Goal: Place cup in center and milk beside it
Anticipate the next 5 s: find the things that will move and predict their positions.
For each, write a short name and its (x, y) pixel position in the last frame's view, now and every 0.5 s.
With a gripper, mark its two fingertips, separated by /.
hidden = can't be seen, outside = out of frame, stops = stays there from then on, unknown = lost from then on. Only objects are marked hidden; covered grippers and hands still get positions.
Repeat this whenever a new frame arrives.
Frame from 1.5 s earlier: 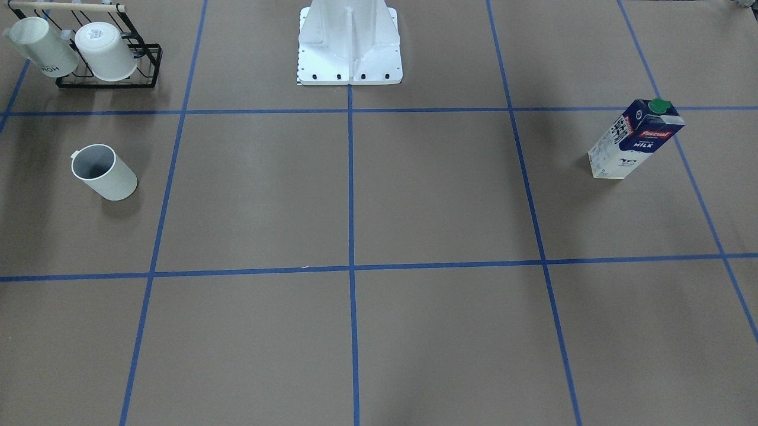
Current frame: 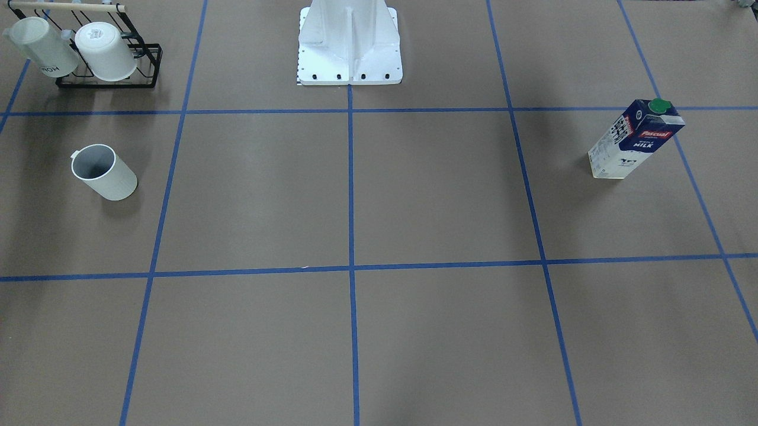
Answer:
white mug with handle: (104, 173) (104, 173) (104, 173) (104, 173) (104, 173) (104, 173) (104, 173) (104, 174) (112, 175) (158, 175) (267, 176)
robot's right gripper: outside outside outside (57, 167)/(10, 185) (80, 162)/(33, 181) (93, 165)/(52, 182) (90, 169)/(55, 185) (80, 177)/(71, 181) (80, 175)/(78, 176) (145, 179)/(143, 180) (269, 173)/(267, 174)

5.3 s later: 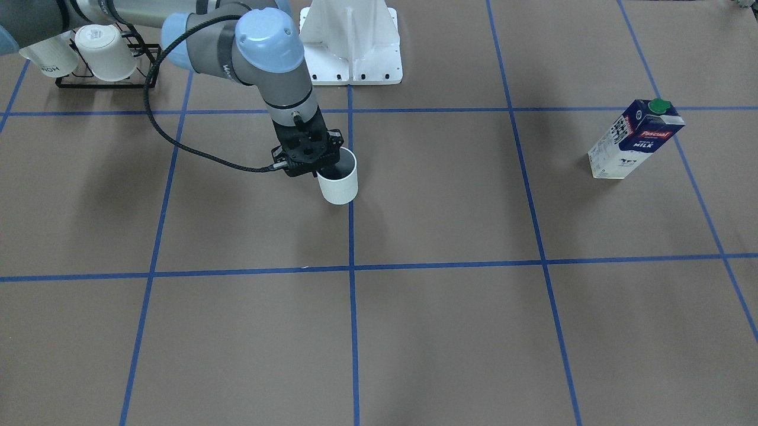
white mug with handle: (338, 176) (346, 184) (354, 192) stops
robot's left gripper: outside outside outside outside outside outside outside/(745, 152) (713, 120)/(689, 135) (722, 116)/(679, 116) (694, 128)/(650, 124) (684, 127)/(641, 122)
robot's right gripper: (317, 177)/(316, 177) (335, 193)/(333, 194) (338, 197)/(327, 200) (357, 180)/(315, 192) (287, 173)/(240, 185) (201, 188)/(151, 201) (168, 195)/(117, 206) (159, 196)/(108, 206) (157, 197)/(106, 206) stops

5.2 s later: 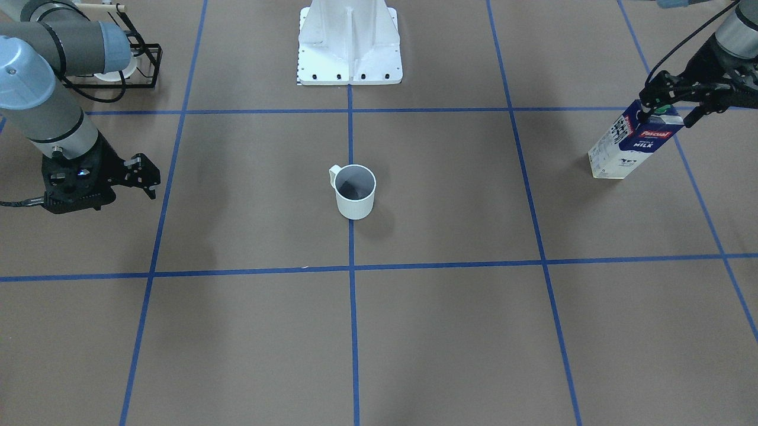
blue and white milk carton: (632, 140) (632, 140) (632, 140) (632, 140) (632, 140) (632, 140) (603, 140) (573, 141) (525, 146) (454, 158) (427, 172)
robot's left gripper: (684, 125)/(641, 121) (688, 122)/(645, 118) (689, 124)/(646, 122) (688, 126)/(645, 123) (685, 127)/(643, 125) (680, 129)/(642, 126) (674, 125)/(639, 122) (633, 124)/(595, 124) (533, 130)/(493, 134) (473, 141)/(433, 145) (454, 170)/(415, 172)
robot's right gripper: (151, 197)/(101, 207) (151, 197)/(101, 207) (152, 197)/(101, 207) (152, 198)/(101, 207) (151, 198)/(101, 208) (151, 198)/(100, 208) (146, 199)/(95, 208) (133, 202)/(81, 209) (121, 202)/(68, 209) (108, 201)/(55, 208) (106, 201)/(52, 208)

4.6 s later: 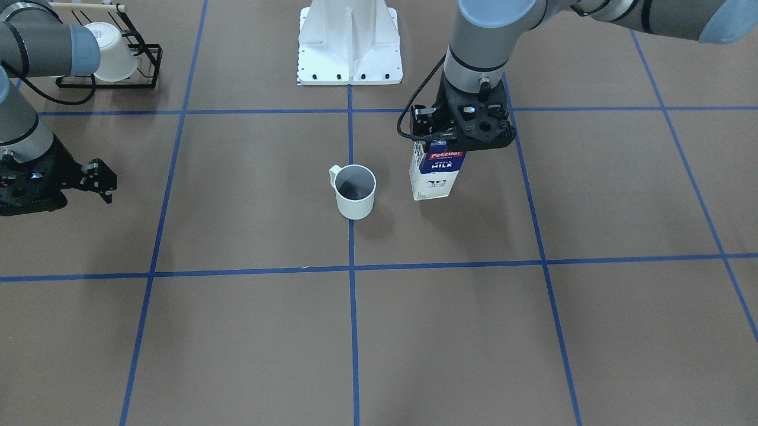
blue and white milk carton: (436, 161) (424, 176) (418, 182) stops
robot's left gripper: (467, 147)/(427, 151) (452, 173)/(413, 175) (447, 173)/(408, 175) (442, 171)/(403, 173) (452, 155)/(402, 155) (551, 155)/(497, 153) (710, 177)/(651, 172) outside/(716, 184) outside/(726, 180) outside/(723, 166) outside/(728, 162)
robot's right gripper: (107, 201)/(54, 208) (105, 201)/(52, 208) (105, 201)/(51, 208) (105, 201)/(52, 208) (105, 202)/(52, 209) (79, 209)/(23, 214) (30, 212)/outside outside outside outside outside

